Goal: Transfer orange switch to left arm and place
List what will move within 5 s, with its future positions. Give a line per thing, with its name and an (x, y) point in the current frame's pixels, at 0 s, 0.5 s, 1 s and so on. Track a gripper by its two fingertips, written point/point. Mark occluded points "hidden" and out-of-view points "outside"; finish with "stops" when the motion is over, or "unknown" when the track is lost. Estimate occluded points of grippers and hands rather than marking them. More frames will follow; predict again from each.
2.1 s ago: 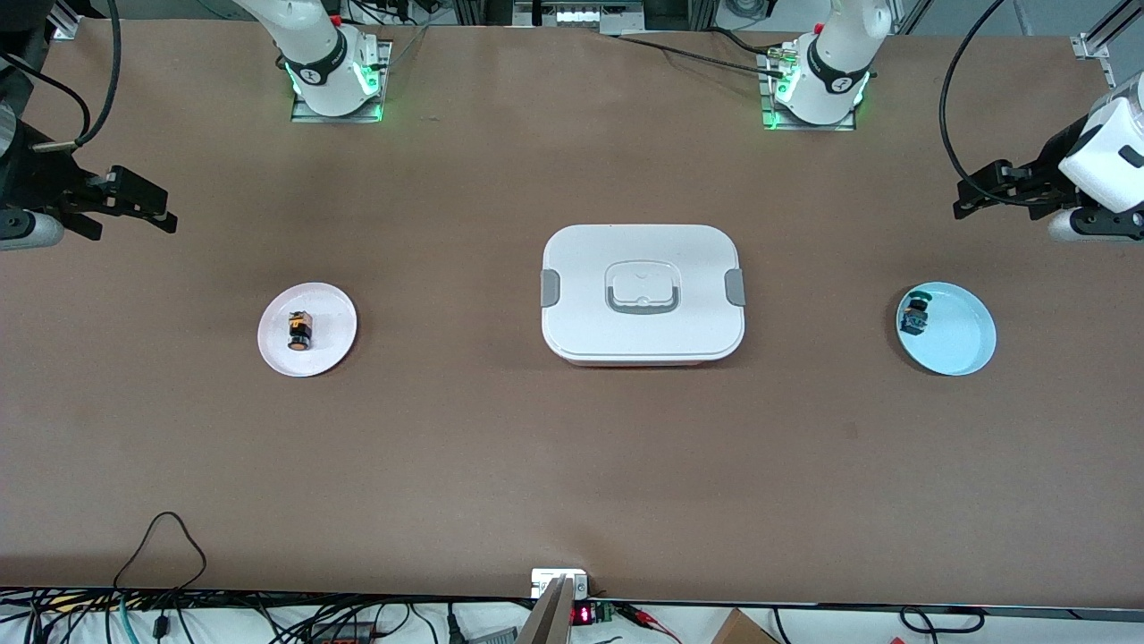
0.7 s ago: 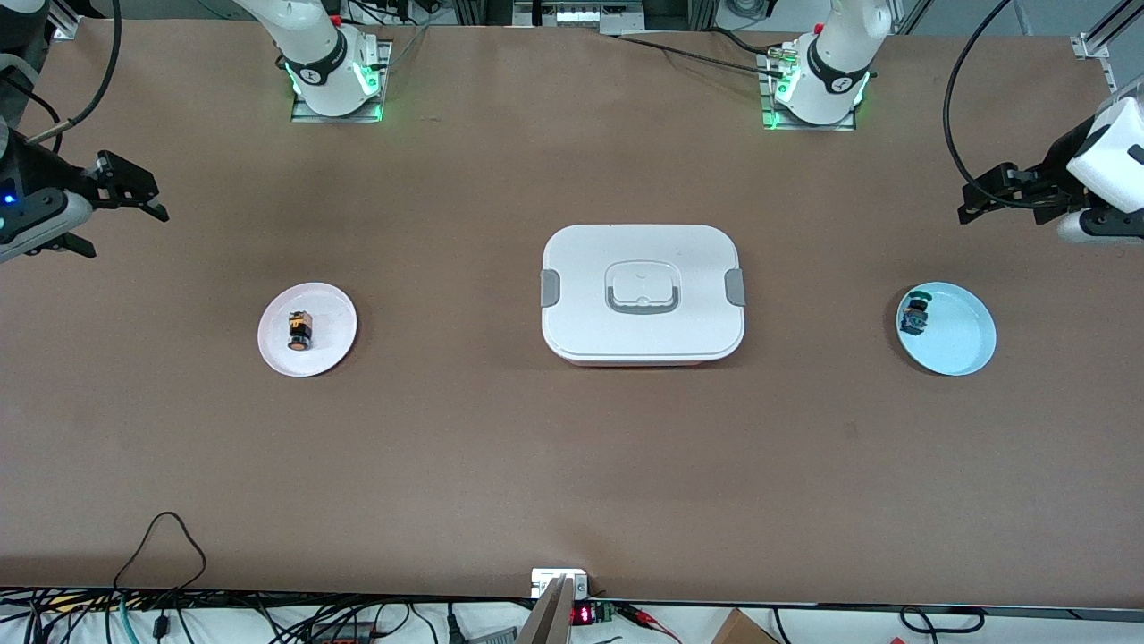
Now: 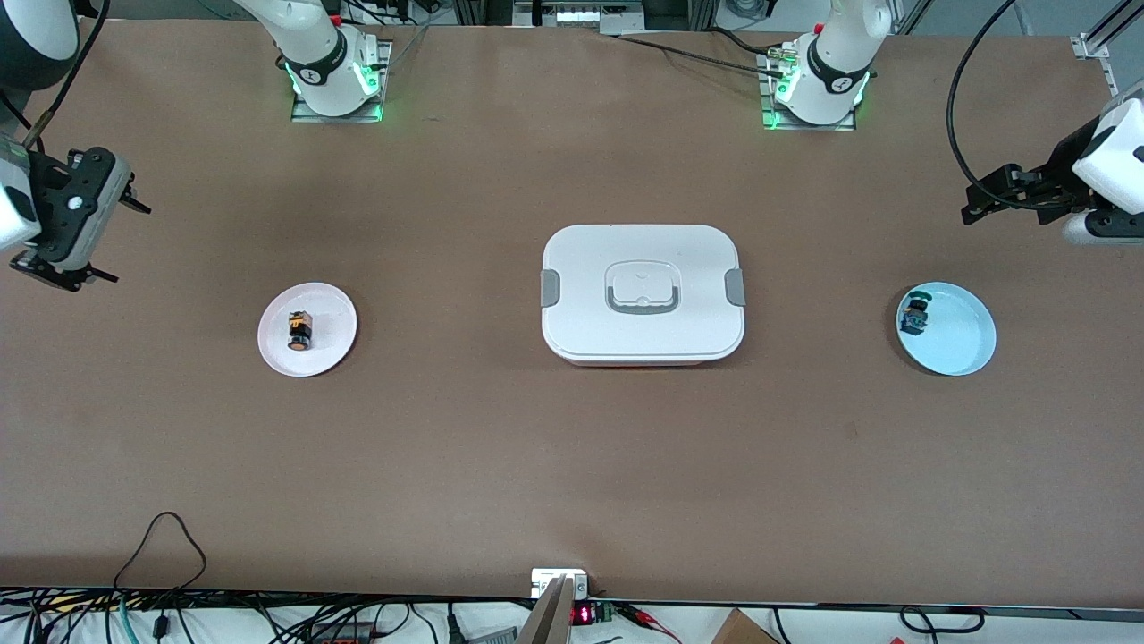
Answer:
orange and black switch: (298, 331) (298, 331) (298, 331) (298, 331) (298, 331) (298, 331) (298, 331) (298, 331) hidden hidden (187, 270)
robot's left gripper: (966, 218)/(1036, 218) (972, 221)/(1041, 220) (974, 221)/(1042, 220) (969, 221)/(1038, 221) (968, 221)/(1037, 221) (968, 221)/(1037, 221) (969, 221)/(1038, 221) (969, 221)/(1038, 221) (965, 219)/(1034, 219) (943, 210)/(1012, 213) (882, 204)/(943, 212)
robot's right gripper: (111, 276)/(142, 214) (164, 293)/(175, 231) (227, 329)/(231, 275) (267, 339)/(272, 291) (284, 341)/(288, 296) (293, 347)/(295, 303) (296, 351)/(298, 308) (299, 350)/(301, 315) (292, 348)/(294, 314) (237, 329)/(238, 288) (171, 296)/(172, 247)

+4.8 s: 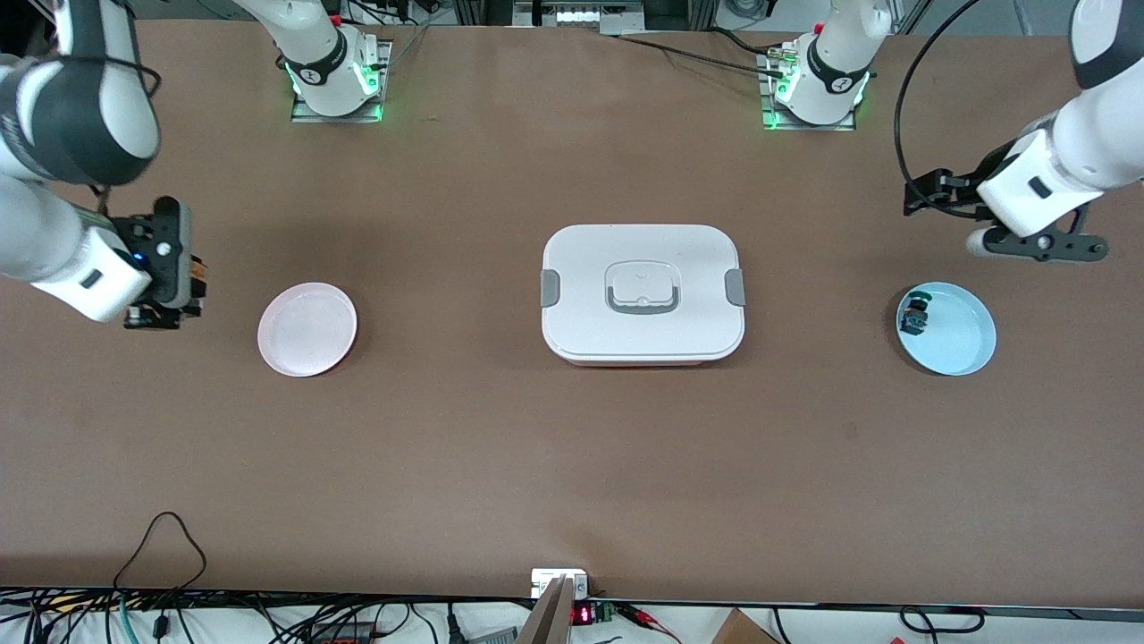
orange and black switch: (193, 281) (179, 257) (249, 262) (301, 265) (336, 261) (402, 261) (482, 267) (557, 273) (603, 280) (600, 286) (598, 292)
robot's left gripper: (908, 208)/(974, 214) (863, 189)/(911, 201) (841, 197)/(868, 215) (826, 198)/(846, 218) (806, 207)/(812, 229) (765, 204)/(756, 227) (732, 219)/(720, 238) (683, 232)/(670, 246) (645, 232)/(637, 245) (642, 258)/(636, 270) (622, 288)/(620, 297)
robot's right gripper: (192, 311)/(194, 265) (175, 290)/(176, 242) (259, 288)/(255, 240) (325, 296)/(317, 248) (343, 285)/(338, 235) (417, 283)/(411, 231) (513, 293)/(512, 238) (591, 294)/(594, 238) (608, 313)/(611, 259) stops

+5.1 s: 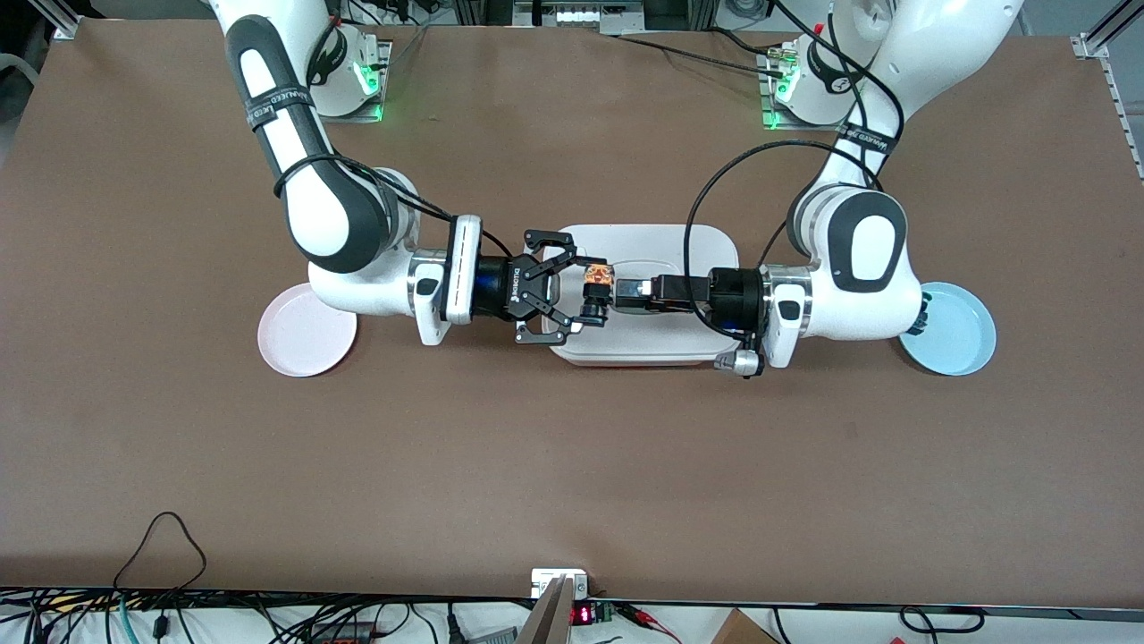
orange and black switch: (597, 293) (597, 294) (597, 295) (597, 295) (599, 295) (602, 289) (617, 284) (690, 281) (758, 274) (833, 272) (873, 284)
robot's left gripper: (617, 289)/(616, 299) (596, 288)/(595, 299) (596, 290)/(595, 301) (587, 292)/(587, 300) (588, 290)/(588, 296) (587, 289)/(587, 295) (601, 280)/(600, 286) (676, 276)/(674, 284) (748, 267)/(750, 275) (819, 266)/(826, 274) (884, 275)/(893, 288)
robot's right gripper: (605, 318)/(609, 266) (605, 318)/(609, 266) (605, 318)/(609, 266) (605, 321)/(609, 269) (607, 320)/(610, 268) (580, 335)/(584, 267) (484, 335)/(480, 265) (397, 309)/(385, 243) (366, 300)/(349, 233) (265, 288)/(265, 220) (177, 270)/(205, 214)

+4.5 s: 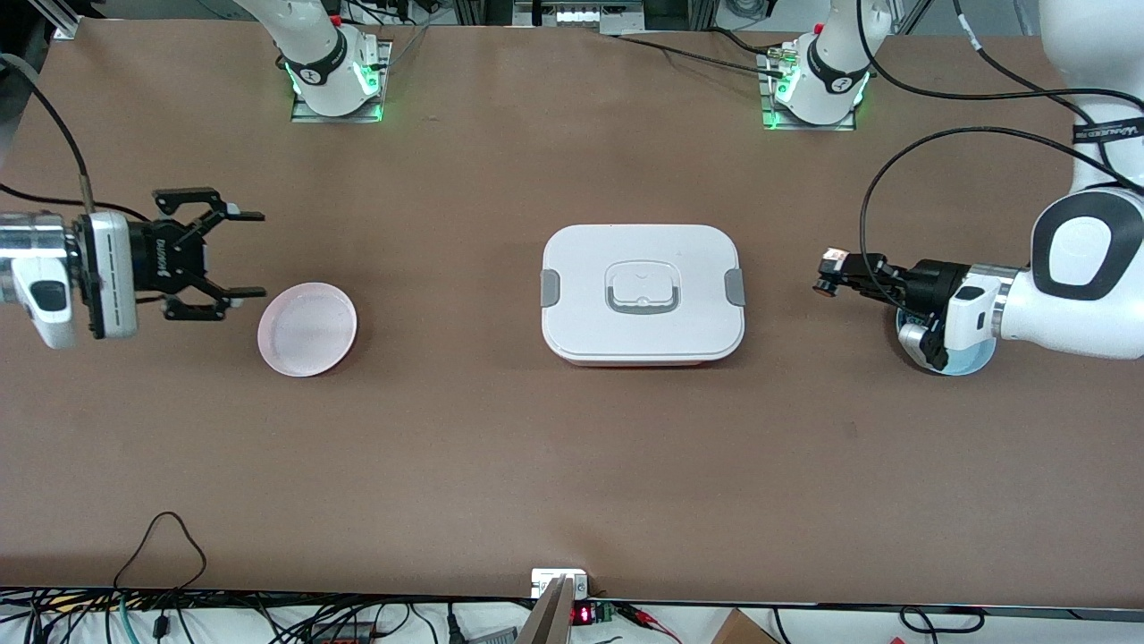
orange and black switch: (831, 272) (871, 283) (911, 295) (951, 306) (980, 307) (999, 308) (983, 311) (970, 313) (960, 314) stops
robot's left gripper: (817, 266)/(824, 274) (882, 274)/(891, 287) (930, 285)/(939, 302) (953, 293)/(959, 313) (995, 289)/(998, 308) (1005, 300)/(1006, 319) (984, 302)/(984, 319) (976, 308)/(976, 325) (961, 309)/(960, 325) (953, 307)/(952, 323) (947, 301)/(948, 335)
robot's right gripper: (269, 289)/(267, 221) (179, 270)/(206, 214) (128, 258)/(172, 207) (99, 263)/(149, 214) (89, 261)/(147, 221) (64, 210)/(133, 183) (99, 199)/(171, 184) (120, 229)/(189, 216) (113, 255)/(184, 243) stops

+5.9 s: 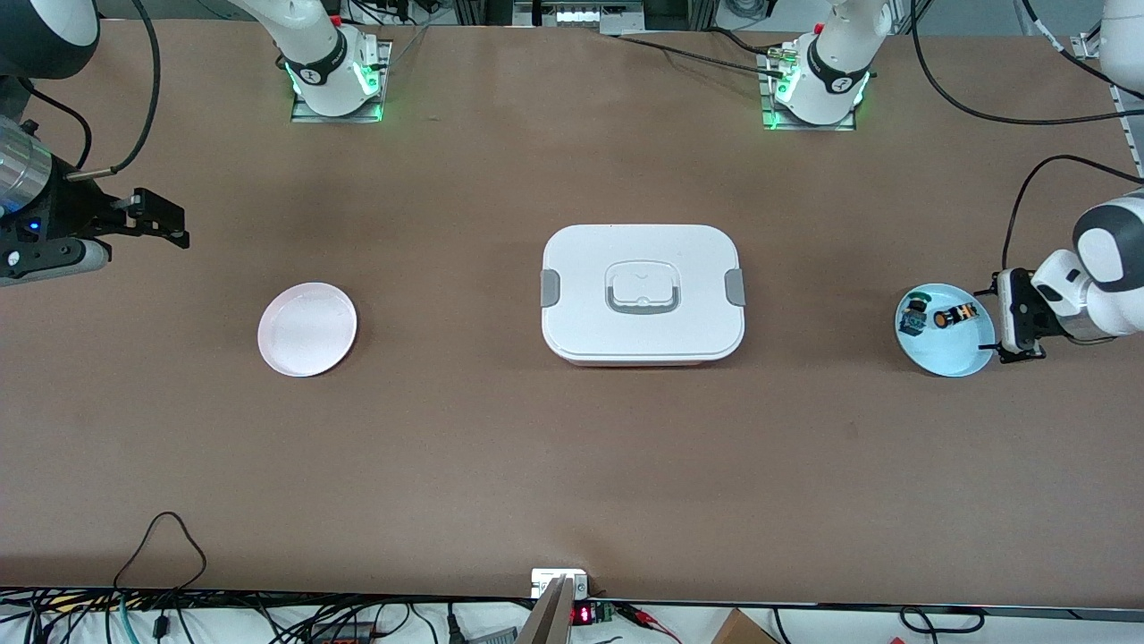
robot's left gripper: (979, 297)/(983, 346) (1000, 294)/(1006, 347) (1018, 296)/(1028, 352) (996, 298)/(1009, 360) (1009, 293)/(1046, 355) (974, 278)/(1030, 320) (949, 262)/(1014, 279) (944, 259)/(1010, 267) (944, 260)/(1012, 263) (952, 259)/(1022, 262) (952, 244)/(1023, 249)

